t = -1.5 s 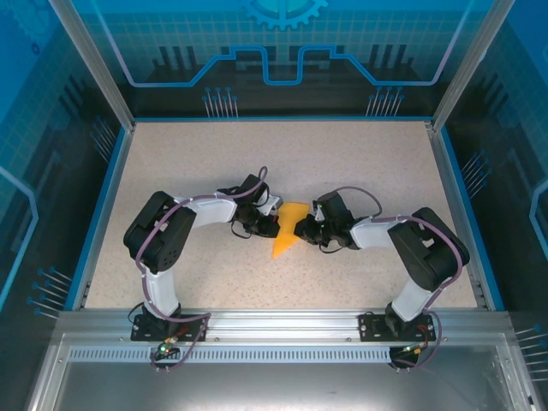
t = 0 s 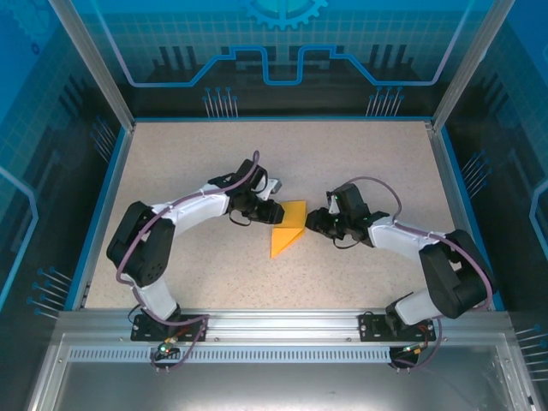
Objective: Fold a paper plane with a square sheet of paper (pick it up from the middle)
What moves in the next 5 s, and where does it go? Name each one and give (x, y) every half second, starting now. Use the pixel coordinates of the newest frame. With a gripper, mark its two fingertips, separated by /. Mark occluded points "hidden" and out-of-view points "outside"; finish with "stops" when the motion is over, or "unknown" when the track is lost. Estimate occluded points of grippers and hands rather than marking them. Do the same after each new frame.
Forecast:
robot's left gripper: (273, 218)/(281, 220) (280, 222)/(282, 223) (279, 231)/(279, 231) (272, 233)/(278, 234) (278, 244)/(290, 248) (276, 243)/(289, 247) (273, 247)/(284, 251) (273, 246)/(283, 249) (274, 246)/(281, 249) stops
robot's right gripper: (307, 223)/(313, 226) (302, 231)/(310, 235) (291, 228)/(298, 231) (291, 230)/(295, 231) (291, 228)/(293, 229) (289, 228)/(291, 229) stops

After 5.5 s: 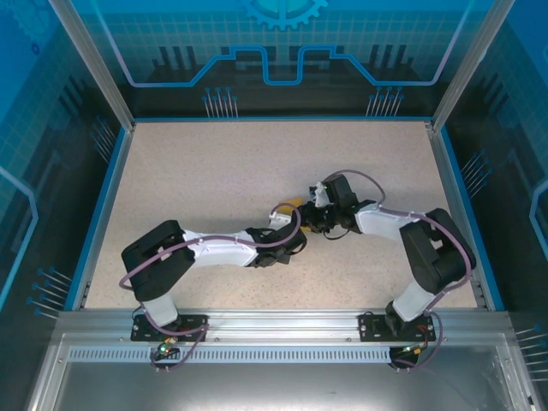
robot's right gripper: (291, 221)/(297, 224) (303, 214)/(310, 217) (289, 228)/(292, 229) (278, 224)/(280, 225) stops

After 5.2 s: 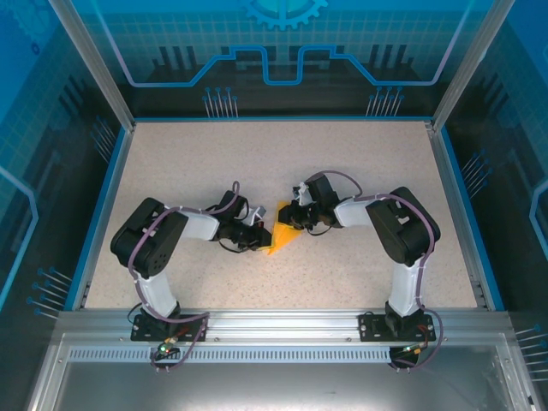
robot's left gripper: (273, 246)/(273, 245) (273, 246)/(273, 246) (273, 246)/(275, 245) (273, 247)/(276, 246) (272, 248)/(274, 248) (271, 249)/(273, 249) (270, 252)/(270, 252) (264, 249)/(268, 249) (277, 234)/(280, 233) (278, 240)/(281, 239) (272, 244)/(276, 243)

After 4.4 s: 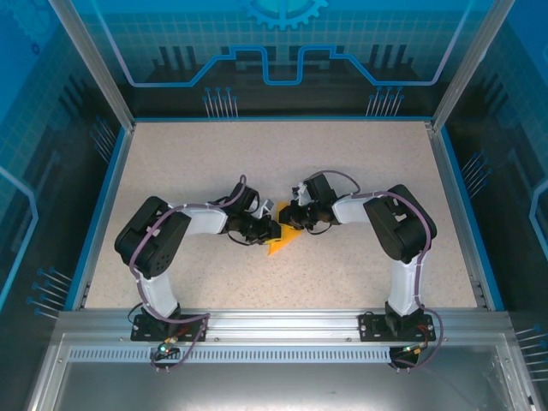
robot's left gripper: (279, 239)/(282, 238) (274, 243)/(277, 242) (278, 245)/(283, 245) (275, 250)/(278, 249) (274, 251)/(278, 251) (271, 251)/(274, 250) (279, 236)/(283, 234) (276, 243)/(280, 241) (268, 249)/(272, 248) (279, 249)/(283, 248) (274, 254)/(277, 253)

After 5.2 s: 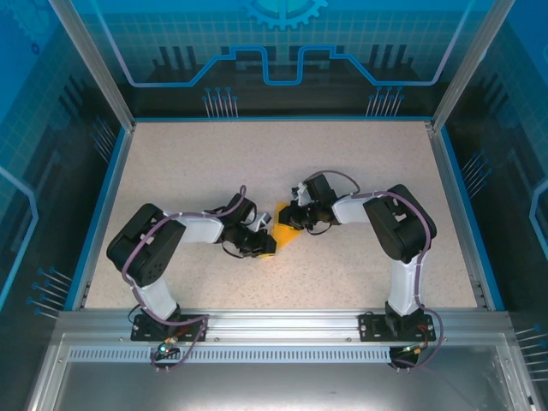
robot's left gripper: (273, 255)/(276, 254) (273, 246)/(277, 245) (278, 241)/(280, 240) stops
robot's right gripper: (278, 223)/(280, 224) (278, 223)/(280, 224) (278, 223)/(280, 224) (280, 220)/(282, 221) (280, 219)/(282, 220) (282, 222)/(283, 223) (284, 217)/(286, 218) (290, 207)/(292, 208) (293, 201)/(295, 202) (300, 189)/(303, 190) (280, 216)/(281, 216)

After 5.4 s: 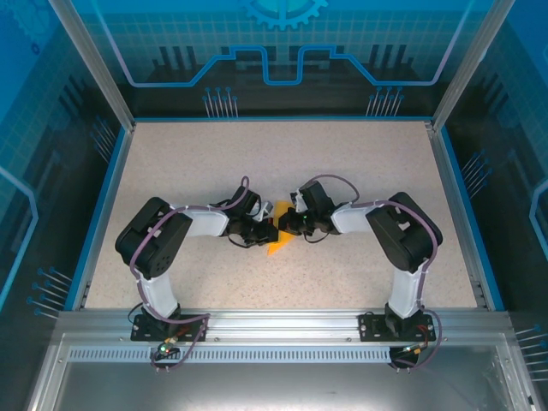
robot's left gripper: (277, 241)/(277, 241) (277, 241)/(277, 241) (277, 241)/(277, 241) (277, 241)/(277, 241) (277, 241)/(277, 241) (277, 241)/(277, 241) (277, 241)/(277, 241) (273, 239)/(276, 238) (283, 230)/(287, 228) (281, 236)/(284, 234) (274, 246)/(278, 244)
robot's right gripper: (278, 228)/(279, 228) (279, 227)/(280, 227) (291, 210)/(292, 210) (296, 204)/(297, 204) (298, 194)/(299, 195) (283, 207)/(284, 208) (282, 214)/(284, 214) stops

